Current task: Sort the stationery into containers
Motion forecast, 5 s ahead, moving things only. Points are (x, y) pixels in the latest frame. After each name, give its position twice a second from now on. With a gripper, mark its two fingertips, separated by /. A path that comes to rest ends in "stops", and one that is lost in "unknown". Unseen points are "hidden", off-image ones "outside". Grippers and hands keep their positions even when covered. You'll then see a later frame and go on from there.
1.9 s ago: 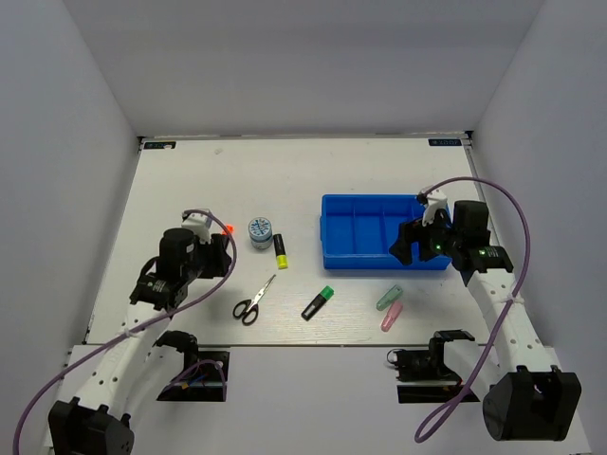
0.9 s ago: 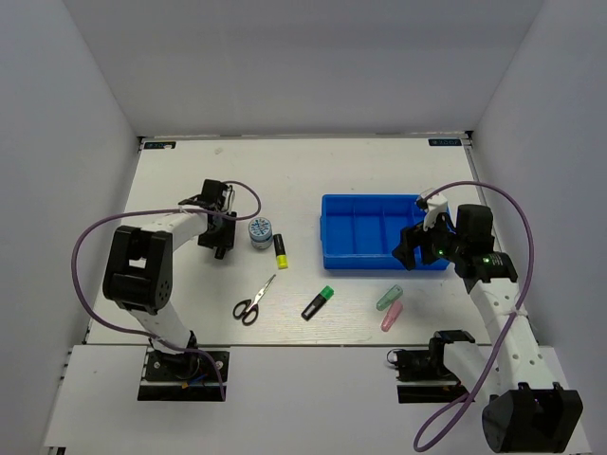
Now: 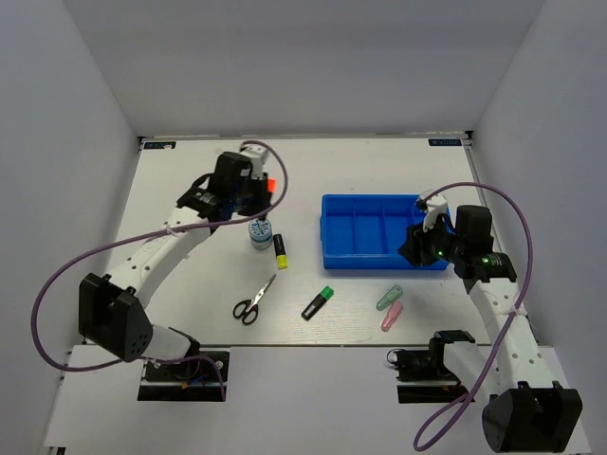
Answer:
orange-capped black highlighter: (266, 199) (335, 219) (341, 234) stops
small jar with patterned lid: (261, 233) (261, 233) (261, 233) (261, 233) (261, 233) (259, 233) (299, 224) (345, 215) (364, 213) (371, 218) (369, 226)
robot's left gripper: (263, 206)/(270, 207) (332, 223)/(338, 223) (337, 219)/(344, 219) (238, 220)/(266, 217) (240, 230)/(267, 228) (249, 239)/(270, 238) (259, 233)/(281, 234) (342, 217)/(363, 222) (346, 216)/(367, 221) (357, 227)/(377, 230) (358, 226)/(378, 229)
robot's right gripper: (399, 249)/(410, 243) (410, 245)/(411, 244) (405, 246)/(417, 241) (405, 246)/(416, 241) (404, 247)/(416, 242) (404, 247)/(416, 242) (403, 248)/(416, 242) (421, 242)/(421, 242) (421, 241)/(421, 241) (423, 240)/(423, 240) (415, 242)/(430, 238)

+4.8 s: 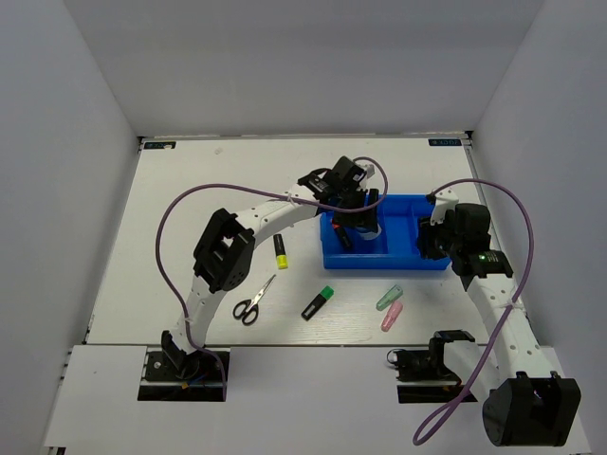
small jar with patterned lid: (369, 224) (369, 229) (373, 239) (373, 239) (373, 239) (373, 239) (373, 239) (373, 239) (373, 239) hidden hidden
yellow-capped black highlighter: (280, 251) (280, 251) (280, 251) (280, 251) (279, 251) (279, 251) (283, 247) (333, 212) (333, 239) stops
robot's left gripper: (357, 228)/(376, 230) (358, 224)/(380, 227) (369, 224)/(377, 225) (287, 226)/(302, 228) (268, 253)/(282, 253) (275, 255)/(287, 255) (277, 256)/(285, 256) (337, 212)/(345, 213) (331, 227)/(351, 229) (298, 236)/(313, 240) (226, 282)/(245, 284)
robot's right gripper: (417, 242)/(428, 239) (415, 242)/(430, 238) (416, 242)/(428, 239) (409, 246)/(413, 245) (395, 257)/(408, 250) (390, 264)/(405, 253) (389, 267)/(394, 261) (381, 283)/(382, 278) (378, 295)/(379, 274) (368, 302)/(360, 286) (347, 310)/(335, 299)

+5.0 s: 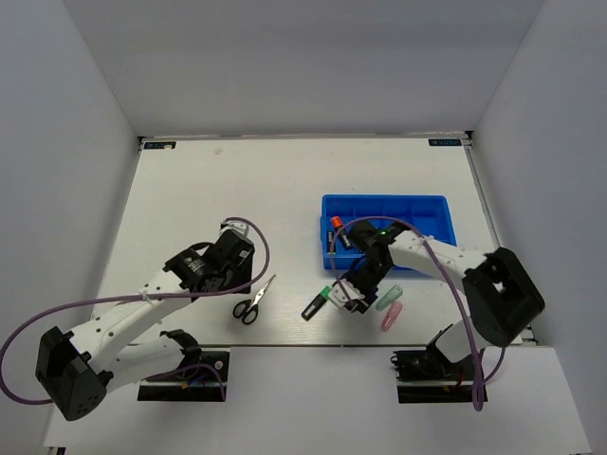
green-capped black highlighter: (318, 303) (318, 303) (318, 303) (314, 272) hidden (336, 219) (338, 237) stops
black-handled scissors: (253, 301) (253, 301) (253, 301) (253, 301) (253, 301) (253, 301) (253, 301) (254, 300) (254, 299) (256, 296) (299, 254)
robot's left gripper: (227, 283)/(246, 284) (210, 288)/(233, 289) (207, 292)/(230, 293) (218, 299)/(232, 300) (222, 302)/(234, 303) (222, 305)/(234, 306) (225, 303)/(233, 303) (232, 305)/(240, 306) (234, 308)/(243, 308) (237, 311)/(237, 311) (279, 269)/(279, 269)
robot's right gripper: (350, 311)/(337, 300) (326, 304)/(314, 294) (322, 303)/(316, 297) (303, 276)/(301, 267) (338, 217)/(344, 210) (334, 223)/(342, 221) (329, 231)/(351, 226) (334, 228)/(355, 222) (339, 229)/(361, 223) (347, 228)/(368, 222) (385, 235)/(401, 227)

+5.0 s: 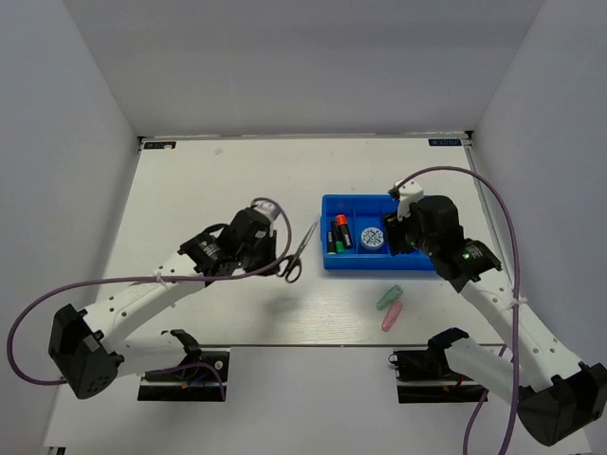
black-handled scissors: (297, 255) (395, 217) (406, 210) (402, 216) (400, 229) (402, 230) (401, 228) (394, 224) (390, 226) stops
robot's left gripper: (279, 269)/(279, 269) (378, 229)/(378, 229) (387, 222)/(387, 222) (384, 227)/(384, 227) (387, 227)/(388, 227) (387, 229)/(387, 229) (383, 228)/(383, 228) (379, 222)/(379, 222) stops
robot's right gripper: (385, 235)/(401, 227) (452, 217)/(456, 218) (469, 216)/(476, 218) (472, 216)/(479, 218) stops

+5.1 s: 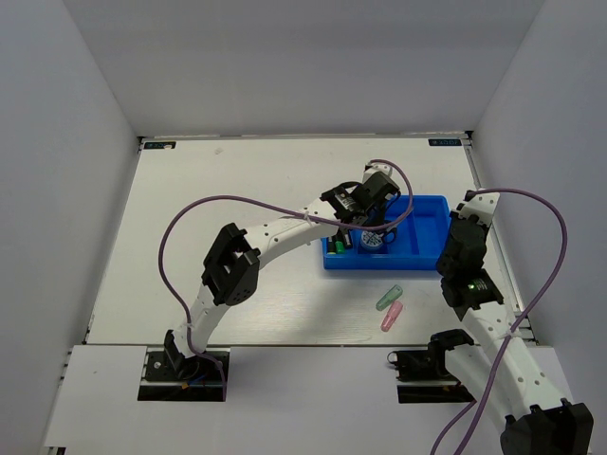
black-handled scissors: (389, 227) (389, 227) (389, 229) (392, 234) (399, 238) stops
pale green correction tape: (389, 298) (389, 298) (389, 298) (389, 298) (389, 298) (389, 298) (389, 298) (389, 298) (389, 298) (388, 294) (384, 279)
robot's left gripper: (377, 224)/(377, 224) (377, 224)/(377, 225) (377, 225)/(378, 225) (377, 224)/(378, 225) (377, 225)/(382, 226) (325, 290)/(344, 312) (254, 310)/(254, 310) (245, 313)/(251, 316) (242, 314)/(250, 318) (242, 315)/(251, 319) (258, 318)/(267, 323)
robot's right gripper: (474, 216)/(482, 219) (474, 216)/(482, 219) (474, 216)/(482, 219) (474, 217)/(482, 219) (473, 216)/(484, 219) (397, 261)/(415, 244) (382, 314)/(379, 307) (385, 308)/(380, 298) (389, 305)/(382, 293) (391, 306)/(388, 301) (384, 288)/(383, 281)

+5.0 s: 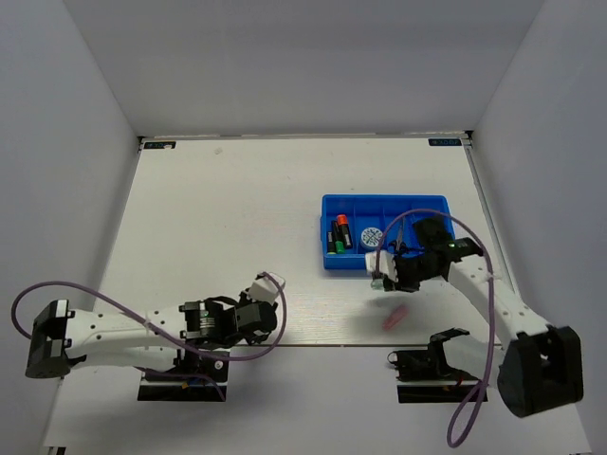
pale green correction tape: (384, 279) hidden hidden (425, 228) stops
pink correction tape: (396, 318) (396, 318) (396, 318) hidden hidden hidden hidden hidden (430, 223) stops
robot's left gripper: (258, 318)/(267, 323) (327, 312)/(337, 321) (369, 306)/(384, 320) (399, 312)/(412, 326) (387, 308)/(400, 323) (388, 308)/(399, 321) (386, 311)/(392, 317) (385, 276)/(391, 281) (428, 224)/(435, 225) (426, 226)/(431, 225) (430, 223)/(435, 223)
robot's right gripper: (384, 288)/(383, 281) (424, 232)/(430, 229) (423, 224)/(448, 218) (433, 222)/(455, 221) (437, 225)/(459, 227) (439, 222)/(462, 226) (438, 222)/(465, 227) (463, 226)/(463, 226) (471, 226)/(471, 226) (475, 229)/(475, 229) (477, 230)/(477, 230)

